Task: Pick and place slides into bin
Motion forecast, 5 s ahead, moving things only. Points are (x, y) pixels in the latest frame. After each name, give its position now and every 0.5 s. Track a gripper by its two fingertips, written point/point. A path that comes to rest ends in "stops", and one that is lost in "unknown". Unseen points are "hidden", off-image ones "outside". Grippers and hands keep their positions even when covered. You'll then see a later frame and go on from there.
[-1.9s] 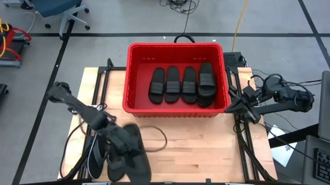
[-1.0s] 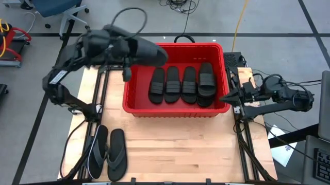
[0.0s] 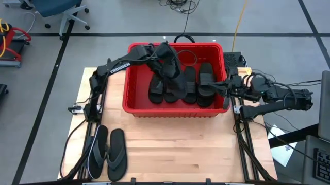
black slide sandal: (173, 76) (182, 62) (187, 52) (188, 49) (187, 49) (188, 45) (191, 39) (192, 37) (189, 41) (184, 49) (180, 59)
robot's left gripper: (172, 84)/(172, 84) (181, 64)/(181, 64) (188, 60)/(188, 60) (190, 64)/(190, 64) (190, 67)/(190, 67) (188, 65)/(188, 66) (181, 50)/(182, 54) (186, 48)/(188, 53) (188, 56)/(188, 57) (170, 61)/(170, 61) (165, 83)/(165, 83)
robot's right gripper: (209, 84)/(209, 84) (200, 81)/(201, 80) (200, 73)/(203, 69) (198, 61)/(201, 58) (198, 57)/(200, 54) (195, 56)/(195, 55) (208, 46)/(208, 46) (209, 45)/(209, 45) (206, 50)/(206, 49) (202, 68)/(202, 66) (198, 78)/(197, 74)

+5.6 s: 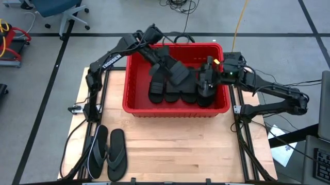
black slide sandal: (175, 71) (172, 74) (170, 77) (173, 78) (178, 79) (184, 80) (187, 83) (186, 84) stops
robot's left gripper: (171, 76)/(171, 76) (176, 77)/(176, 77) (175, 81)/(175, 81) (171, 67)/(171, 70) (146, 41)/(147, 50) (124, 30)/(127, 38) (125, 32)/(127, 39) stops
robot's right gripper: (190, 79)/(191, 71) (186, 75)/(188, 68) (181, 73)/(181, 71) (189, 71)/(189, 71) (193, 73)/(193, 73) (191, 78)/(191, 78) (197, 84)/(197, 84) (198, 88)/(199, 87) (194, 93)/(198, 90) (193, 92)/(198, 89) (183, 76)/(184, 76)

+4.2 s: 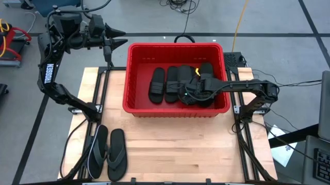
robot's right gripper: (193, 93)/(198, 90) (191, 88)/(196, 85) (178, 78)/(178, 78) (169, 88)/(169, 88) (187, 86)/(186, 79) (189, 89)/(188, 82) (189, 95)/(187, 89) (190, 91)/(190, 91) (193, 86)/(193, 86) (194, 86)/(194, 86) (196, 82)/(195, 79)

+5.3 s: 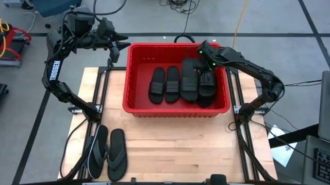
robot's left gripper: (128, 38)/(130, 44) (128, 38)/(130, 44) (127, 42)/(129, 48) (127, 60)/(126, 67) (117, 87)/(116, 87) (134, 107)/(134, 107) (131, 121)/(131, 121) (120, 142)/(120, 142) (120, 150)/(120, 155) (116, 155)/(120, 160) (117, 155)/(121, 158)
robot's right gripper: (198, 73)/(199, 69) (189, 71)/(189, 71) (185, 89)/(185, 89) (170, 84)/(170, 84) (170, 104)/(170, 104) (194, 131)/(194, 131) (200, 128)/(200, 128) (199, 118)/(199, 118) (207, 113)/(207, 113) stops

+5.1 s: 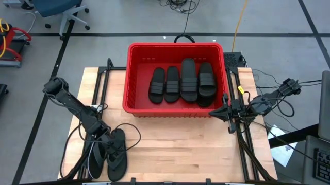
black flip-flop with grey straps: (117, 155) (117, 155) (121, 158) (128, 163) (138, 118) (156, 81) (168, 77) (171, 80) (173, 80) (175, 81) (176, 86)
robot's left gripper: (116, 155)/(120, 158) (118, 155)/(121, 158) (121, 157)/(121, 157) (125, 168)/(125, 168) (130, 129)/(130, 129) (163, 77)/(163, 77) (172, 80)/(172, 80) (175, 80)/(175, 80) (176, 79)/(178, 80) (173, 70)/(175, 74) (168, 80)/(171, 83)

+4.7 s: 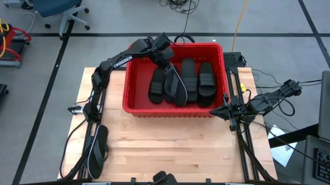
robot's left gripper: (170, 69)/(173, 72) (170, 84)/(173, 88) (172, 83)/(178, 88) (173, 89)/(173, 90) (172, 87)/(172, 87) (175, 92)/(175, 92) (174, 83)/(174, 83) (177, 86)/(178, 87) (178, 83)/(180, 87) (177, 82)/(180, 87) (176, 79)/(178, 85)

